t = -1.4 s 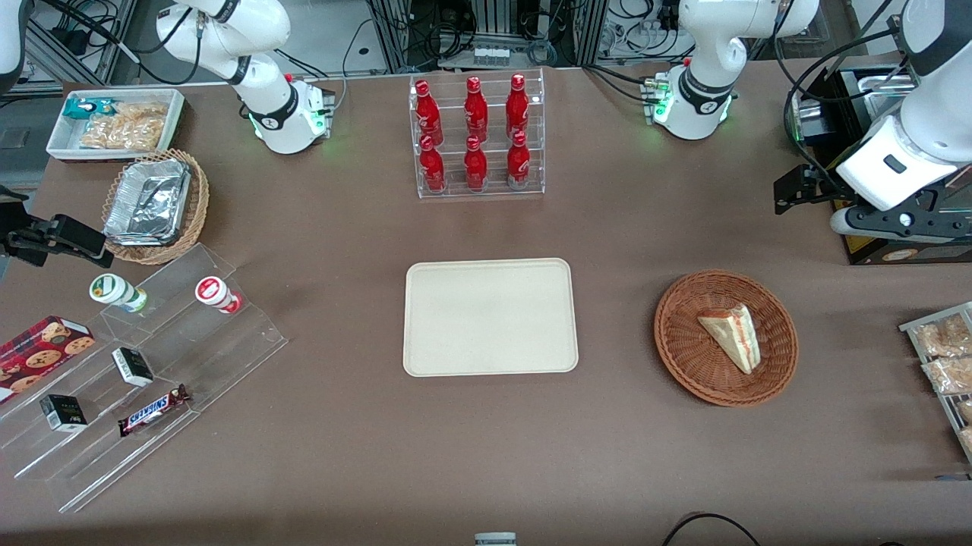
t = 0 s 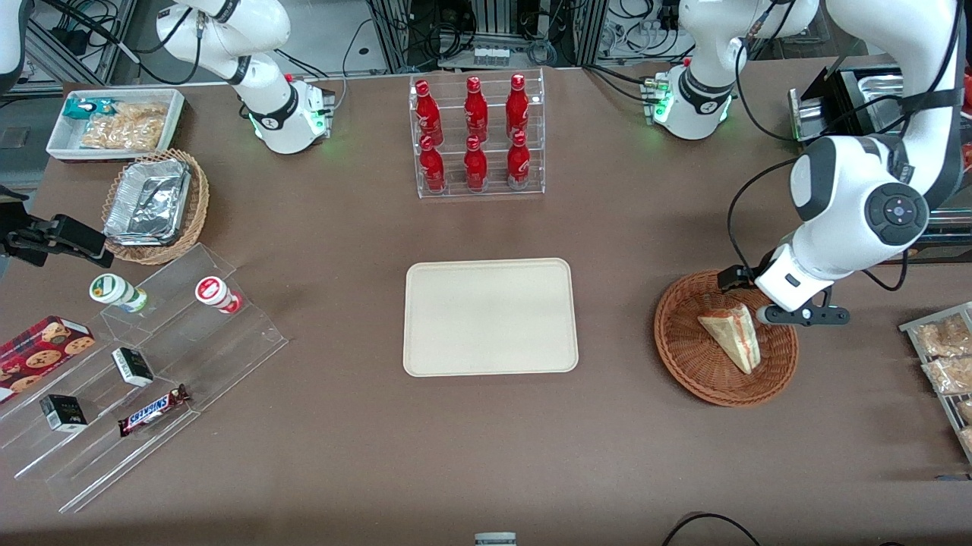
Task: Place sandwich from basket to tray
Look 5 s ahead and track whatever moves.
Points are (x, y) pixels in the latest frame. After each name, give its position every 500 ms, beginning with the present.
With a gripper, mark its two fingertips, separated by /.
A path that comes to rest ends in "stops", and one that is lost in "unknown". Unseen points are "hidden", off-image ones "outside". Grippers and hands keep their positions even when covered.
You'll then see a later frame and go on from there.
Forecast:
triangular sandwich: (732, 335) (732, 335) (731, 335) (694, 337) (657, 338) (613, 338) (534, 325) (498, 322) stops
gripper: (725, 289)/(772, 290) (722, 313)/(761, 299) (723, 332)/(754, 310) (724, 327)/(741, 315) (721, 322)/(728, 320) (612, 313)/(619, 313) (532, 301)/(538, 301) (492, 301)/(498, 300) (486, 301)/(501, 300) (481, 300)/(525, 294) (572, 305)/(619, 293)

